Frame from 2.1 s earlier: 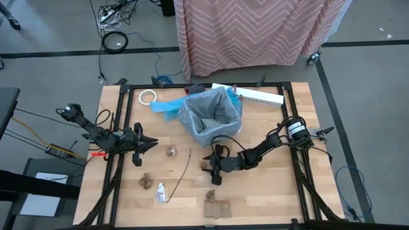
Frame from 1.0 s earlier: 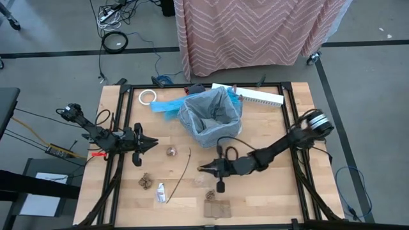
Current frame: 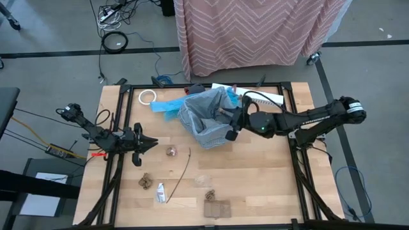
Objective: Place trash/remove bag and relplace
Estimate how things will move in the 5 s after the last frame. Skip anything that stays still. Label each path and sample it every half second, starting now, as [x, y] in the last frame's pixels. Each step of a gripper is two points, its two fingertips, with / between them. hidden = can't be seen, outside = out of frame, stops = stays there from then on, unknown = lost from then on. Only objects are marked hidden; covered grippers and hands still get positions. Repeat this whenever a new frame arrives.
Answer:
small brown paper wad: [210, 195] [210, 195] [210, 195] [210, 195] [210, 195] [210, 195] [210, 193] [207, 189] [214, 147] [218, 115] [217, 113]
robot's right gripper: [221, 112]/[222, 110] [219, 123]/[224, 110] [219, 186]/[218, 173] [211, 198]/[209, 185] [211, 201]/[210, 188] [209, 204]/[206, 192] [209, 196]/[208, 193] [205, 193]/[205, 192] [210, 149]/[210, 149] [217, 109]/[218, 108] [214, 114]/[220, 103]

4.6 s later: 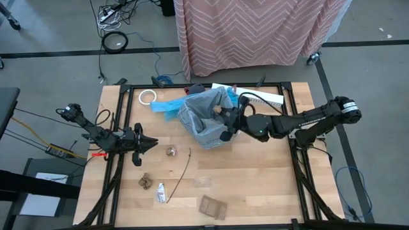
small brown paper wad: [218, 110] [217, 114] [215, 119] [214, 123] stops
clear plastic scrap: [203, 181] [203, 181] [203, 181] [203, 181] [202, 181] [204, 172] [209, 141] [210, 111] [209, 120] stops
robot's right gripper: [216, 110]/[217, 108] [214, 113]/[221, 102] [211, 166]/[212, 154] [206, 187]/[206, 175] [206, 177]/[206, 175] [205, 178]/[205, 178] [213, 134]/[213, 134] [214, 109]/[214, 109] [213, 115]/[217, 105] [218, 184]/[217, 171] [214, 207]/[213, 195]

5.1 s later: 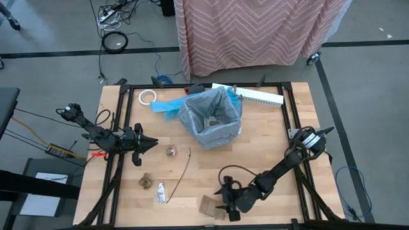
cardboard piece: [213, 208] [213, 203] [212, 195] [207, 179] stops
robot's left gripper: [158, 141]/[158, 144] [158, 141]/[158, 144] [158, 141]/[158, 144] [159, 143]/[159, 145] [165, 148]/[165, 149] [177, 161]/[178, 165] [190, 173]/[192, 179] [193, 175]/[196, 180] [194, 178]/[196, 183] [191, 180]/[194, 185] [194, 175]/[197, 178]
robot's right gripper: [216, 207]/[214, 195] [218, 201]/[217, 194] [214, 183]/[214, 183] [210, 173]/[210, 173] stops

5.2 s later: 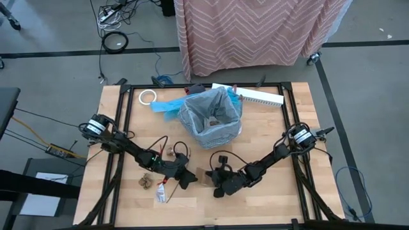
cardboard piece: [207, 178] [208, 179] [208, 179] [208, 179] [208, 179] [210, 179] [210, 179] [211, 179] [210, 180] [216, 178] [213, 151]
robot's left gripper: [195, 175]/[198, 178] [197, 176]/[197, 176] [196, 176]/[197, 177] [194, 181]/[194, 182] [195, 181]/[196, 184] [199, 180]/[201, 183] [200, 176]/[203, 179] [200, 176]/[201, 177] [201, 177]/[201, 177] [205, 175]/[205, 175] [200, 162]/[200, 162]
robot's right gripper: [206, 172]/[206, 172] [204, 171]/[204, 171] [213, 178]/[213, 178] [215, 178]/[215, 178] [213, 178]/[213, 178] [213, 179]/[213, 179] [213, 178]/[213, 178] [212, 178]/[212, 178] [211, 177]/[211, 177] [225, 170]/[225, 170] [230, 170]/[230, 170]

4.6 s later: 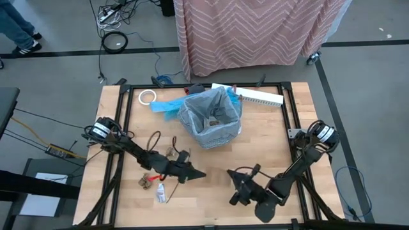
cardboard piece: [217, 177] [212, 144] [209, 116] [208, 119] [206, 125] stops
crumpled pinkish wrapper: [171, 151] [171, 151] [171, 151] [171, 151] [171, 151] [171, 151] [171, 151] [172, 150] [179, 146] [191, 134] [203, 123]
robot's left gripper: [206, 175]/[206, 175] [197, 157]/[197, 157] [196, 117]/[196, 117] [201, 115]/[202, 118] [181, 127]/[182, 134] [171, 145]/[172, 151] [170, 148]/[171, 154] [171, 148]/[171, 149] [180, 146]/[180, 146] [186, 126]/[186, 126] [205, 103]/[205, 104]

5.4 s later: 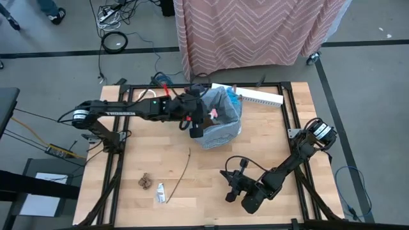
cardboard piece: [206, 125] [204, 126] [202, 137] stops
large brown paper wad: [145, 181] [145, 181] [145, 181] [145, 181] [145, 181] hidden [150, 176] [168, 156] [198, 131] [204, 122] [193, 116]
bin lined with grey bag: [210, 118] [209, 120] [203, 132] stops
robot's left gripper: [210, 113]/[211, 116] [193, 112]/[193, 123] [163, 123]/[165, 133] [149, 160]/[150, 170] [147, 175]/[147, 185] [148, 180]/[149, 186] [152, 179]/[152, 179] [173, 155]/[174, 156] [202, 130]/[202, 131] [211, 122]/[211, 123] [197, 118]/[197, 119]

